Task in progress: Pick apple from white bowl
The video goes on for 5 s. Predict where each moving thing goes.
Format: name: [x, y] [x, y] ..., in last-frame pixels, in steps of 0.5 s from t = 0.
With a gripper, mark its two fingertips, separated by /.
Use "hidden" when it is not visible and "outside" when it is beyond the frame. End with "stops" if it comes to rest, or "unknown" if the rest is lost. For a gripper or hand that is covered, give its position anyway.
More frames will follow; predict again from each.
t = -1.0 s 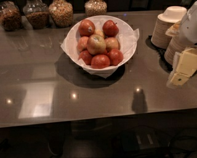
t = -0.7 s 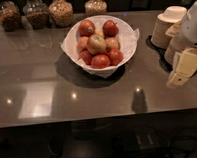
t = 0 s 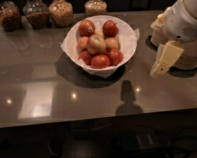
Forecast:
robot gripper: [153, 75]/[152, 26] [140, 67]/[141, 20] [127, 60]/[128, 15] [116, 55]/[118, 12] [108, 53]/[111, 11] [101, 54]/[105, 16] [97, 56]/[101, 20] [94, 58]/[97, 24] [92, 58]/[94, 29] [92, 56]/[94, 31] [92, 55]/[95, 32]

